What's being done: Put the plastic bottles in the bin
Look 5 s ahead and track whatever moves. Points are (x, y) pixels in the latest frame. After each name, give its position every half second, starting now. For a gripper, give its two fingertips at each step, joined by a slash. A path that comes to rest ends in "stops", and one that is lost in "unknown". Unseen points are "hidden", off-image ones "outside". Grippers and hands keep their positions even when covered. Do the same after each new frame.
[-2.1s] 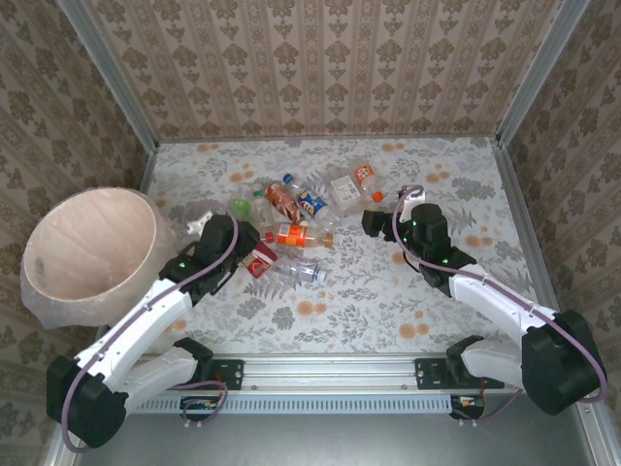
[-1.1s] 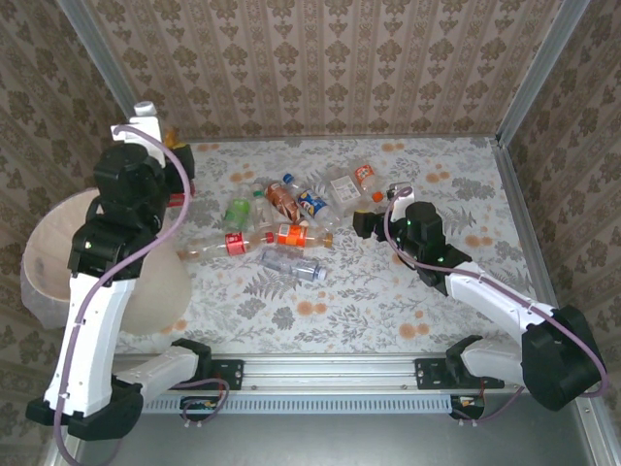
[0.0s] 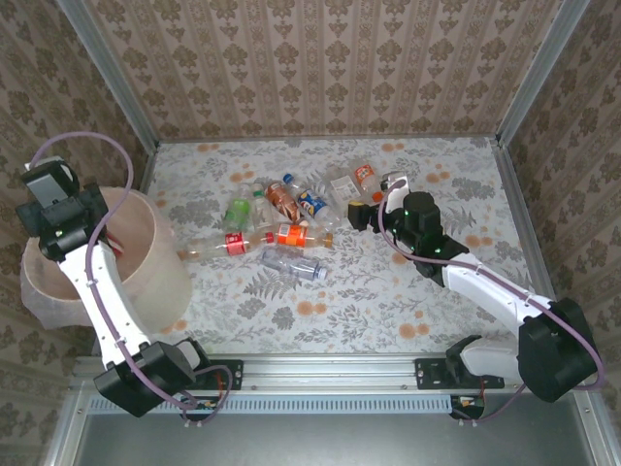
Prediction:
amber bottle with red label and white cap: (88, 228) (101, 271) stops
clear bluish water bottle: (293, 264) (293, 264) (293, 264) (293, 264) (292, 264) (294, 260) (304, 238) (313, 216) (318, 198) (303, 196) (294, 201)
robot's left gripper: (36, 212)/(81, 197) (36, 203)/(84, 182) (80, 186)/(123, 165) (167, 155)/(202, 147) (240, 167)/(271, 174) (239, 187)/(273, 188) (253, 194)/(287, 197) (275, 189)/(300, 190) (296, 190)/(311, 191) (304, 193)/(313, 194) (304, 196)/(311, 197)
robot's right gripper: (352, 203)/(383, 193) (351, 203)/(383, 193) (333, 230)/(361, 215) (310, 260)/(333, 238) (296, 283)/(313, 258) (298, 288)/(308, 268) (307, 276)/(318, 261) (320, 237)/(337, 229) (306, 224)/(321, 217) (292, 225)/(306, 216) (285, 231)/(304, 217)

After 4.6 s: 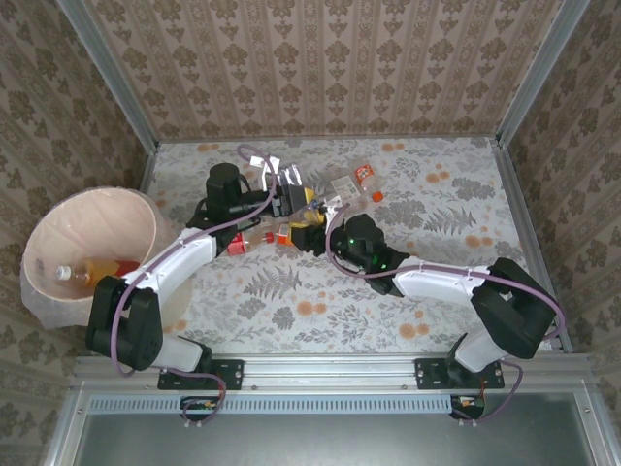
clear bluish water bottle: (300, 196) (293, 202) (289, 206) hidden hidden hidden (122, 260) (115, 272) hidden hidden hidden
robot's left gripper: (305, 193)/(313, 194) (304, 198)/(312, 198) (298, 199)/(309, 201) (261, 174)/(277, 179) (182, 159)/(206, 165) (87, 189)/(114, 184) (96, 220)/(131, 204) (111, 214)/(148, 196) (143, 192)/(179, 178) (179, 182)/(210, 173) (178, 185)/(210, 176)
robot's right gripper: (290, 224)/(304, 215) (286, 232)/(307, 217) (319, 225)/(353, 213) (346, 218)/(382, 215) (355, 212)/(390, 212) (353, 212)/(388, 211) (352, 212)/(387, 210) (350, 214)/(385, 212) (329, 224)/(360, 214) (308, 236)/(334, 219) (297, 246)/(316, 222)

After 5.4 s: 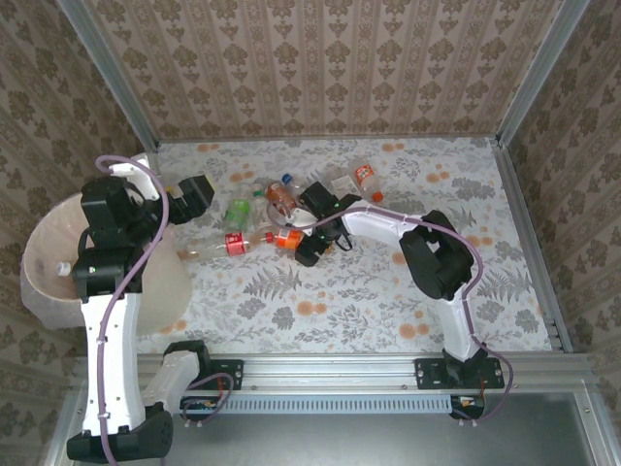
long bottle with orange label and amber neck: (298, 240) (298, 244) (308, 225) (319, 207) (331, 190) (314, 187) (309, 187) (300, 187) (273, 186) (221, 181) (169, 177)
robot's left gripper: (173, 189)/(206, 180) (174, 190)/(207, 181) (193, 189)/(223, 181) (245, 188)/(273, 186) (289, 187)/(315, 193) (298, 183)/(324, 188) (309, 186)/(325, 187) (306, 184)/(321, 185) (286, 183)/(303, 185) (227, 170)/(250, 173) (156, 171)/(185, 171)
robot's right gripper: (302, 258)/(315, 236) (309, 258)/(318, 246) (315, 247)/(326, 234) (326, 230)/(341, 220) (321, 212)/(334, 208) (302, 211)/(313, 208) (292, 214)/(301, 211) (290, 217)/(308, 207) (310, 210)/(338, 201) (326, 200)/(357, 198) (327, 202)/(357, 202)

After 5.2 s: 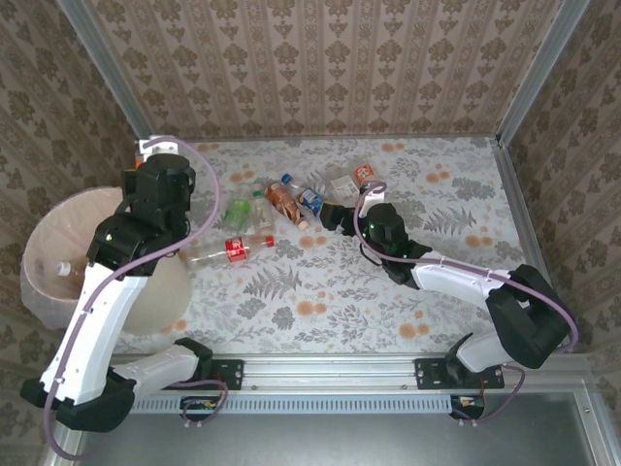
long bottle with orange label and amber neck: (147, 175) hidden hidden (110, 266) stops
short bottle with orange cap and label: (366, 179) (366, 179) (366, 179) (366, 179) (366, 179) (366, 179) (366, 179) (366, 179) (373, 182) (384, 187) (384, 196)
robot's left gripper: (136, 173)/(165, 172) (61, 217)/(89, 207) (38, 268)/(69, 245) (55, 257)/(89, 231) (92, 221)/(129, 197) (157, 191)/(189, 179) (168, 191)/(200, 183) (167, 192)/(199, 183) (168, 193)/(200, 184) (177, 193)/(209, 186) (215, 185)/(244, 184)
robot's right gripper: (326, 203)/(356, 203) (323, 198)/(353, 198) (317, 197)/(347, 195) (327, 197)/(358, 196) (357, 188)/(390, 188) (368, 180)/(396, 181) (360, 168)/(384, 169) (361, 173)/(380, 173) (365, 186)/(383, 187) (376, 196)/(391, 196) (378, 194)/(393, 195)

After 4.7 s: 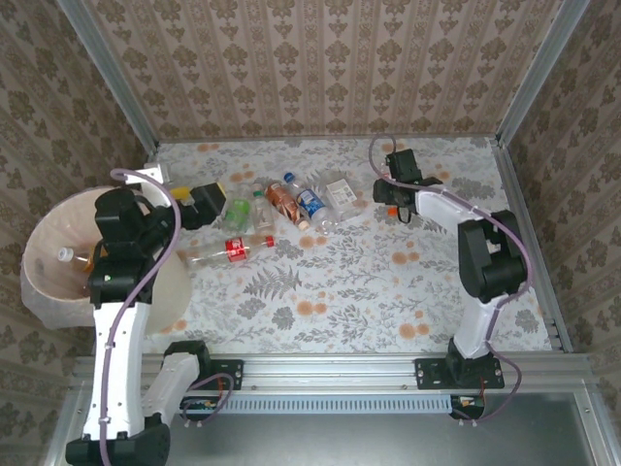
short bottle with orange cap and label: (388, 189) (382, 201) (358, 209) (329, 207) (304, 202) (279, 196) (219, 191) (127, 186) (93, 201) (103, 228) (127, 248)
robot's left gripper: (189, 189)/(220, 185) (234, 183)/(263, 184) (290, 188)/(317, 194) (312, 190)/(338, 195) (326, 191)/(340, 193) (292, 176)/(308, 178) (213, 164)/(236, 165) (105, 168)/(135, 165) (40, 199)/(67, 188) (49, 217)/(71, 194) (59, 217)/(84, 181)
robot's right gripper: (380, 191)/(396, 191) (373, 201)/(387, 202) (344, 211)/(357, 209) (315, 216)/(326, 212) (307, 214)/(317, 210) (308, 221)/(328, 206) (324, 210)/(354, 194) (348, 195)/(382, 191) (357, 191)/(391, 191) (361, 193)/(394, 194) (361, 197)/(393, 200)

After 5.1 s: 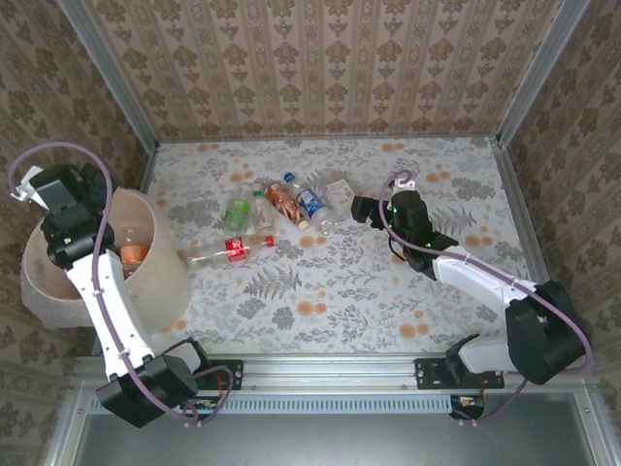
square clear bottle with white label: (340, 193) (340, 193) (340, 193) (337, 193) (338, 193) (352, 193) (360, 190) (354, 187) (335, 192) (326, 200) (325, 201)
robot's left gripper: (64, 213)/(90, 177) (134, 180)/(166, 159) (157, 193)/(190, 178) (150, 196)/(185, 182) (152, 198)/(186, 184) (171, 192)/(203, 182) (223, 196)/(250, 190) (281, 195)/(307, 195) (308, 191)/(333, 191) (314, 185)/(333, 185) (312, 185)/(327, 184)
robot's right gripper: (359, 198)/(391, 202) (348, 205)/(380, 204) (338, 196)/(369, 190) (332, 204)/(361, 198) (336, 204)/(360, 197) (349, 217)/(374, 211) (362, 220)/(389, 217) (348, 205)/(374, 201) (327, 214)/(350, 206) (322, 220)/(342, 211) (318, 222)/(342, 209)

